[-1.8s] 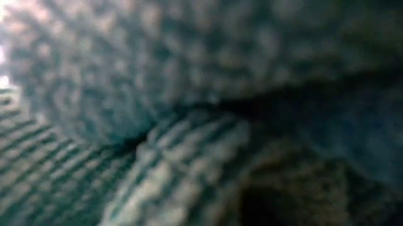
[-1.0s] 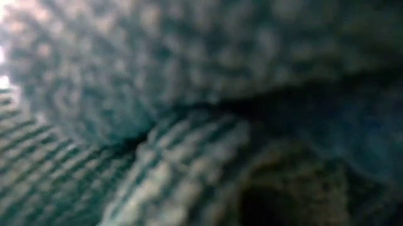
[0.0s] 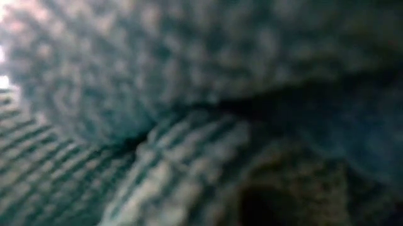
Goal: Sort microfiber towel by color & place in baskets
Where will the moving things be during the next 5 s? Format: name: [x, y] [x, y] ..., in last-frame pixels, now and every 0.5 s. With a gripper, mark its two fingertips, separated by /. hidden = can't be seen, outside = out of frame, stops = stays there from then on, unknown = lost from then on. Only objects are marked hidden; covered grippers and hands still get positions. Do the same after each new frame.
blue microfiber towel: [217, 66] [217, 66] [217, 66] [217, 66] [217, 66] [217, 66] [217, 66] [217, 66] [244, 61] [269, 71] [271, 83]
teal microfiber towel with tag: [167, 176] [167, 176] [167, 176] [167, 176] [167, 176] [167, 176] [167, 176] [167, 176] [173, 167] [180, 165] [184, 166]
left gripper: outside outside outside outside outside outside outside outside [71, 65]/[77, 62] [70, 80]/[77, 77] [70, 90]/[77, 87]
right gripper: outside outside outside outside outside outside outside outside outside [264, 85]/[258, 85] [261, 77]/[254, 77]

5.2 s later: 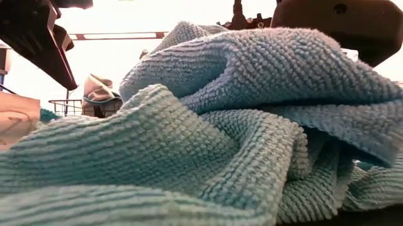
blue microfiber towel: [269, 85] [234, 82] [212, 53] [225, 52] [220, 58] [209, 63] [223, 68] [278, 74] [318, 89] [305, 129] [305, 129]
teal microfiber towel with tag: [186, 166] [179, 171] [211, 107] [237, 74] [231, 76] [216, 86] [231, 104] [290, 137] [337, 163] stops
right gripper: [258, 72]/[252, 72] [274, 50]/[268, 50] outside outside outside outside outside outside outside outside [353, 23]/[339, 24]

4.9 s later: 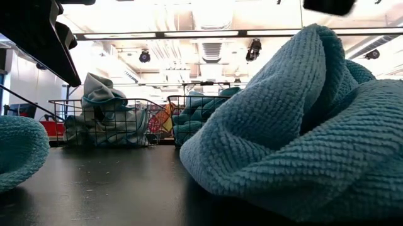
blue microfiber towel: [305, 129] [305, 129] [305, 129] [261, 138] [255, 138] [261, 143] [302, 85] [285, 44] [263, 44] [241, 44] [231, 60]
teal microfiber towel with tag: [337, 163] [337, 163] [337, 163] [324, 160] [321, 160] [321, 160] [321, 160] [321, 157] [320, 159] [319, 161] [318, 162]
right gripper: [348, 13]/[337, 14] [373, 63]/[349, 63] [384, 110]/[356, 104] [340, 77]/[318, 72] [278, 51]/[303, 74] [291, 85]/[301, 87] outside outside outside outside [238, 2]/[242, 2]

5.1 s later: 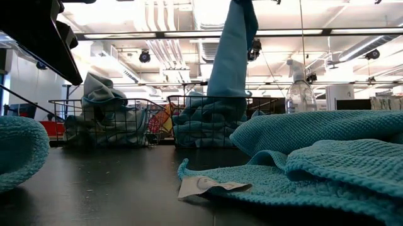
blue microfiber towel: [230, 66] [225, 74] [229, 82] [232, 84] [231, 87] [229, 92] stops
left gripper: [76, 85]/[82, 82] [75, 85]/[81, 82] [75, 85]/[81, 82] [75, 85]/[81, 82] [75, 85]/[81, 82] [74, 86]/[81, 82] [72, 86]/[79, 82] [72, 86]/[78, 82] [68, 84]/[75, 80] stops
right gripper: [238, 2]/[242, 2] [224, 20]/[230, 22] [231, 41]/[237, 43] [237, 47]/[243, 48] [234, 54]/[241, 55] [227, 60]/[234, 62] [239, 54]/[245, 55] [269, 27]/[273, 26] [334, 27]/[340, 28] [350, 74]/[344, 73] [365, 120]/[348, 119]

